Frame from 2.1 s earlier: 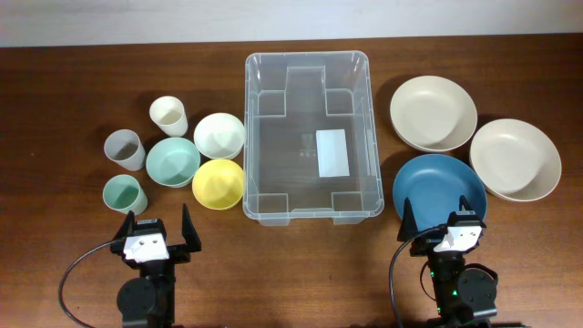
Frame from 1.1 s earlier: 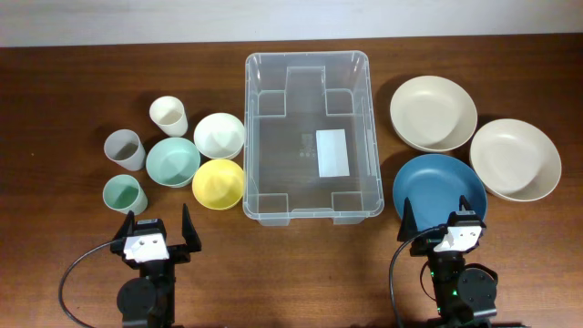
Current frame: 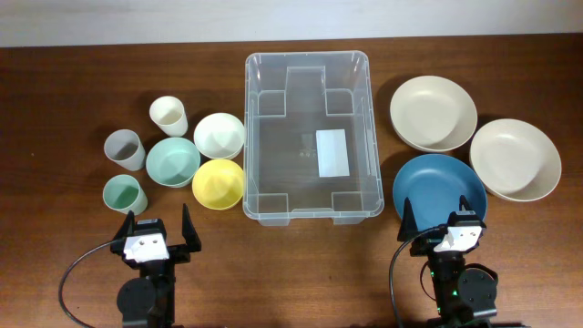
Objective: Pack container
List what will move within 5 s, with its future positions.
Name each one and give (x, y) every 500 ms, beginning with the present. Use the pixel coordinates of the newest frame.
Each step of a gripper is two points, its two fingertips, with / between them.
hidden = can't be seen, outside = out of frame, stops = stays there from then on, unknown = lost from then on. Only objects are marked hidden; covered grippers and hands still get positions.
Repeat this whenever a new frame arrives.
robot's right gripper: (408, 199)/(456, 198) (455, 177)/(515, 184) (422, 107)/(473, 108) (465, 95)/(515, 101) (475, 95)/(522, 97) (454, 102)/(494, 103) (453, 113)/(474, 113) (464, 111)/(464, 111) (471, 101)/(471, 101) (502, 68)/(502, 68) (455, 95)/(494, 96)

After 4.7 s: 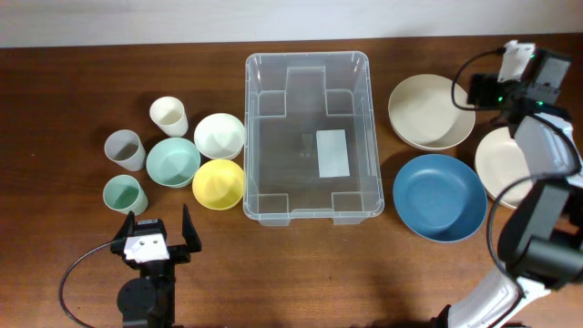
large beige bowl: (432, 112) (423, 113) (419, 114) (419, 114) (422, 114) (425, 113) (429, 114) (429, 107) (427, 97) (428, 84) (363, 76)
large beige bowl: (521, 169) (521, 169) (521, 169) (521, 169) (521, 169) (521, 169) (521, 169) (524, 175) (529, 184) (535, 192) (535, 192)
robot's right gripper: (469, 81)/(511, 81) (438, 98)/(476, 97) (450, 108)/(476, 108) (451, 114)/(461, 114) (453, 117)/(453, 117) (464, 123)/(464, 123) (468, 85)/(497, 96) (452, 103)/(476, 111) (458, 106)/(458, 106) (468, 87)/(468, 87) (472, 34)/(472, 34)

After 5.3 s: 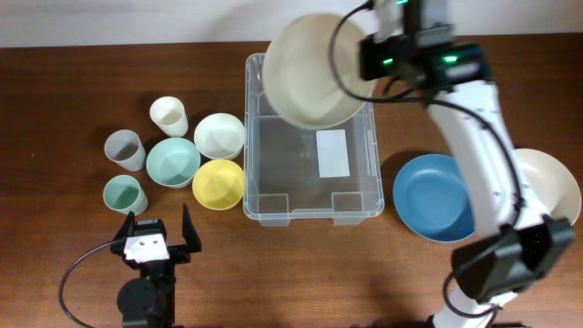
large beige bowl: (319, 71) (305, 107) (303, 116) (303, 123) stops
large beige bowl: (535, 192) (535, 192) (535, 192) (534, 192) (533, 191) (533, 192) (532, 192) (529, 187) (525, 178) (520, 164) (512, 147)
robot's right gripper: (357, 53)/(357, 53) (338, 85)/(338, 85) (328, 93)/(341, 90) (352, 59)/(373, 56) (551, 84)/outside (570, 170)/outside (539, 198)/(569, 230) (532, 210)/(563, 243) (536, 202)/(546, 215) (541, 193)/(543, 196) (544, 165)/(544, 165)

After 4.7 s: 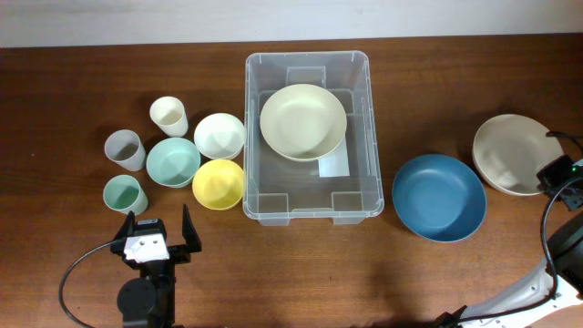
large beige bowl: (518, 155) (506, 140) (504, 138) (504, 138) (499, 131) (499, 113) (417, 73) (322, 84) (302, 110) (305, 120) (305, 120)
robot's right gripper: (541, 188)/(541, 188) (555, 126)/(556, 127) (539, 134)/(569, 158) (526, 151)/(544, 166) (526, 160)/(526, 160) (524, 135)/(524, 135) (473, 55)/(473, 55) (335, 73)/(335, 73) (326, 92)/(349, 87) (393, 73)/(429, 71) (473, 150)/(487, 156)

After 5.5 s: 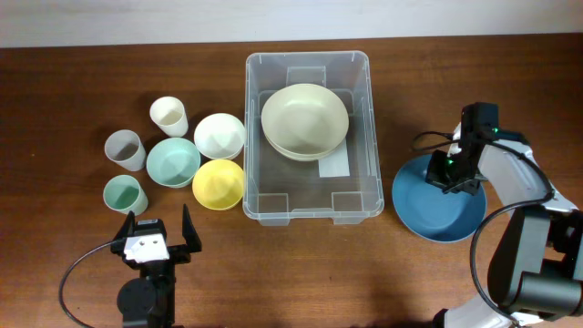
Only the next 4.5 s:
large dark blue bowl: (439, 198) (440, 194) (444, 178) (449, 162) (449, 160) (449, 163) (451, 159) (463, 110) (397, 78) (321, 85)
robot's right gripper: (435, 183)/(435, 183) (436, 171)/(436, 171) (446, 151)/(446, 151) (462, 117)/(462, 117) (506, 144)/(546, 167) (469, 179)/(492, 192) (476, 185)/(476, 185) (483, 142)/(483, 142) (430, 65)/(430, 65) (354, 78)/(354, 78)

